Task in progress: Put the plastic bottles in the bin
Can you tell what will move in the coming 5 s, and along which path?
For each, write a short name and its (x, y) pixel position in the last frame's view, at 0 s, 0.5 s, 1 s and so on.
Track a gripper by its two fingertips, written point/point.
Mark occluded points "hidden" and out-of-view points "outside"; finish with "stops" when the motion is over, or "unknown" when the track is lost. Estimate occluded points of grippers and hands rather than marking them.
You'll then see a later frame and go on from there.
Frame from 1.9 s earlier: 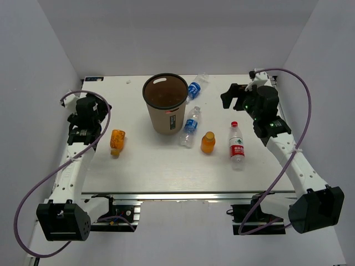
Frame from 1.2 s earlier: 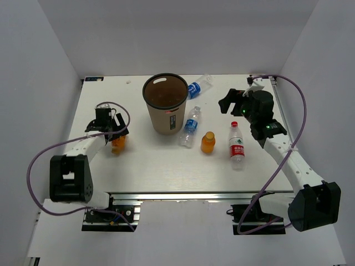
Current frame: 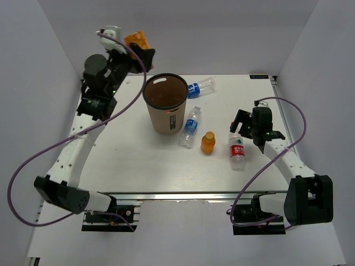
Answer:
orange juice bottle: (140, 49) (167, 89) (168, 103) stops
clear bottle with red label: (236, 146) (235, 146) (234, 135) (224, 83) (170, 73) (160, 96) (162, 97) stops
robot's left gripper: (135, 47)/(152, 49) (154, 69)/(172, 72) (139, 66)/(159, 68) (98, 93)/(115, 85) (104, 110)/(119, 101) (106, 109)/(122, 102) (140, 113)/(156, 113) (174, 142)/(190, 148) (177, 138)/(193, 143) (179, 135)/(195, 139) (181, 135)/(194, 138)
robot's right gripper: (231, 126)/(247, 131) (227, 135)/(241, 139) (234, 131)/(240, 133) (222, 79)/(228, 77) (164, 66)/(168, 61) (155, 80)/(164, 68) (196, 68)/(212, 63) (216, 84)/(232, 82) (221, 86)/(237, 84) stops

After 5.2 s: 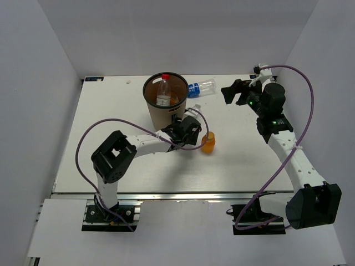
clear bottle with red label: (164, 95) (164, 95) (164, 97) hidden hidden hidden (155, 98) stops
clear bottle with blue label and white cap: (190, 125) (202, 97) (174, 72) (167, 74) (167, 86) (168, 96) stops
clear bottle with blue label: (198, 89) (198, 89) (198, 89) (198, 89) (197, 90) (198, 96) (200, 105) (199, 103) (198, 105) (196, 107) (186, 99)
robot's left gripper: (181, 133)/(194, 137) (188, 112)/(202, 117) (168, 86)/(183, 88) (157, 93)/(171, 93) (155, 94)/(173, 95) (154, 88)/(173, 88) (142, 86)/(162, 84) (135, 95)/(155, 92) (132, 98)/(152, 95) (129, 99)/(149, 96) (120, 101)/(140, 95)
robot's right gripper: (222, 88)/(239, 86) (222, 88)/(238, 86) (222, 88)/(238, 85) (211, 72)/(224, 74) (204, 77)/(217, 81) (193, 81)/(206, 78) (191, 94)/(201, 87) (193, 99)/(204, 94) (192, 104)/(201, 96) (193, 114)/(199, 105) (196, 86)/(203, 80)

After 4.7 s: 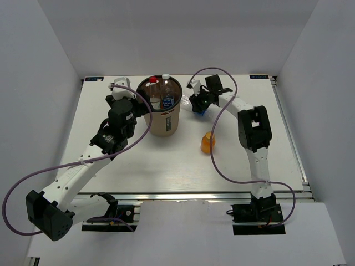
clear bottle with blue label: (195, 107) (177, 91) (158, 76) (165, 98) (167, 100) (168, 100) (168, 100) (168, 101) (167, 102) hidden hidden
orange juice bottle: (208, 143) (208, 143) (208, 143) (208, 143) (208, 143) (208, 143) (206, 138) (188, 113) (164, 102) (155, 100) (155, 103)
robot's left gripper: (128, 100)/(147, 96) (108, 102)/(126, 93) (102, 112)/(117, 101) (102, 111)/(118, 100) (103, 111)/(119, 101) (108, 114)/(124, 105) (107, 114)/(123, 105) (107, 114)/(122, 105) (104, 115)/(120, 106) stops
robot's right gripper: (194, 110)/(199, 104) (198, 52)/(208, 45) (148, 74)/(155, 65) (150, 96)/(159, 85) (168, 91)/(182, 79) (196, 131)/(211, 126) (205, 138)/(213, 136) (188, 110)/(194, 104) (152, 91)/(157, 85) (156, 101)/(162, 95) (152, 105)/(164, 92)

